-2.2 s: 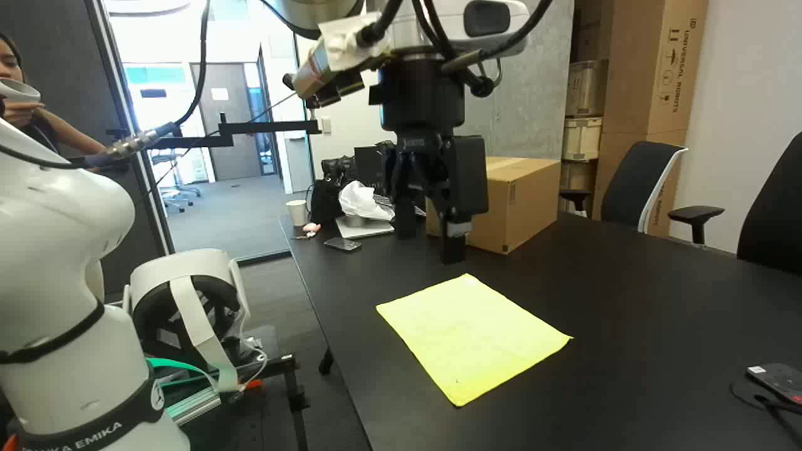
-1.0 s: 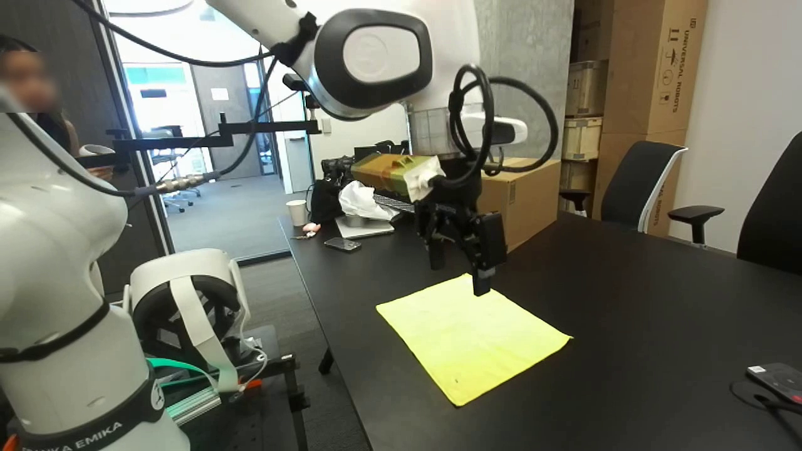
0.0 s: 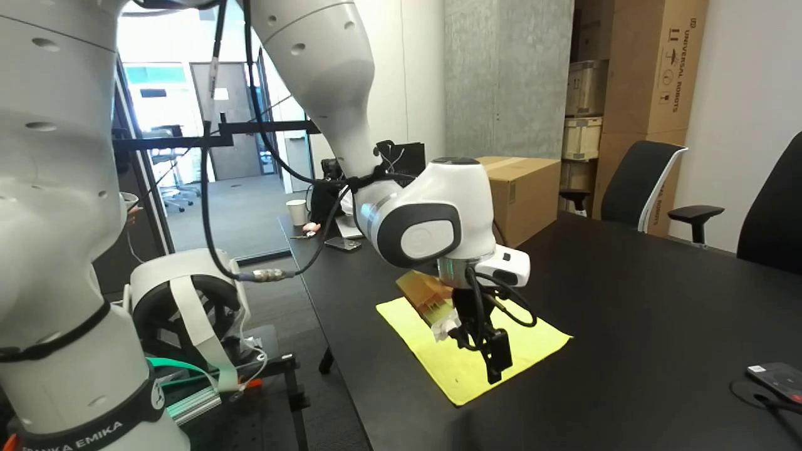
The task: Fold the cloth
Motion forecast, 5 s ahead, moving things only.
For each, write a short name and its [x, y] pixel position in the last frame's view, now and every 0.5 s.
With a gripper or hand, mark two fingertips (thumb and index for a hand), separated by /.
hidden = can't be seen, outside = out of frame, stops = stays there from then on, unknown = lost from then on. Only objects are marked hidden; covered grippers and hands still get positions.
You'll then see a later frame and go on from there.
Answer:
yellow cloth: [471, 335] [471, 335] [471, 335] [471, 335] [472, 336] [474, 338] [476, 336] [481, 330] [492, 324] [500, 320] [502, 318]
human hand on the right: [129, 207]/[139, 210] [127, 202]/[132, 206] outside outside outside [129, 189]/[134, 193] [136, 187]/[147, 191] [161, 199]/[175, 200] [188, 204]/[202, 204] [204, 204]/[218, 204] outside
human hand on the left: outside outside outside outside outside outside [100, 266]/[104, 276] [122, 260]/[127, 269] outside outside outside
gripper: [494, 379]/[464, 348] [493, 409]/[467, 374] [483, 414]/[461, 378] [476, 406]/[455, 370] [477, 407]/[457, 373] [478, 406]/[469, 391] [473, 395]/[470, 391] [498, 355]/[495, 352] [539, 326]/[536, 323] [555, 310]/[552, 308] [564, 299]/[558, 295]

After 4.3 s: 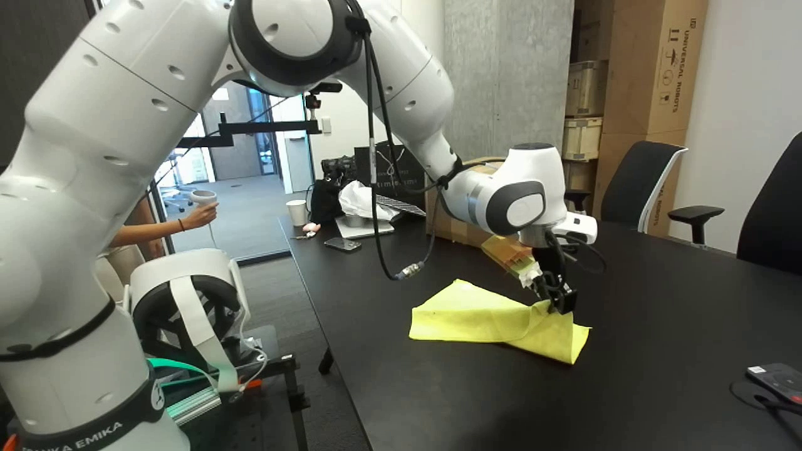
human hand on the right: [204, 204]/[218, 204] outside outside outside [155, 174]/[168, 176] [151, 176]/[165, 178] [161, 181]/[175, 182] [171, 186]/[185, 185] [175, 189]/[189, 188] stops
human hand on the left: outside outside outside [151, 252]/[159, 257] [138, 253]/[145, 261] [127, 254]/[134, 263] outside outside outside outside outside
gripper: [555, 316]/[551, 313] [557, 300]/[554, 298] [592, 310]/[573, 300] [579, 327]/[548, 312] [520, 309]/[491, 296] [470, 315]/[442, 302] [445, 333]/[419, 319] [439, 325]/[415, 311] [442, 321]/[417, 309] [442, 326]/[415, 315] [451, 325]/[422, 314]

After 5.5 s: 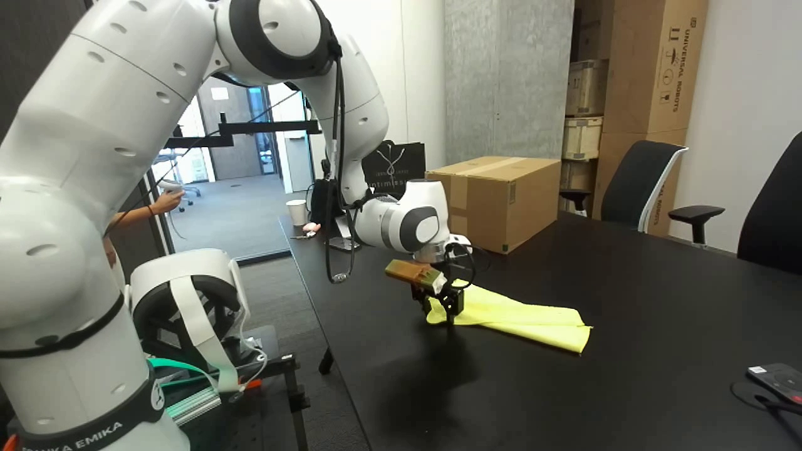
human hand on the right: [172, 192]/[184, 190] [168, 179]/[182, 180] [173, 174]/[187, 175] [181, 172]/[194, 172] [187, 176]/[200, 175] [195, 175]/[205, 174] [205, 169]/[218, 166] [218, 164]/[233, 161] [179, 153]/[193, 157] outside outside
gripper: [450, 325]/[430, 317] [442, 321]/[438, 320] [439, 314]/[434, 313] [441, 301]/[437, 301] [451, 284]/[447, 284] [451, 281]/[447, 281] [449, 270]/[445, 270] [465, 252]/[449, 255] [482, 252]/[456, 259] [469, 267]/[439, 274] [421, 278]/[395, 272]

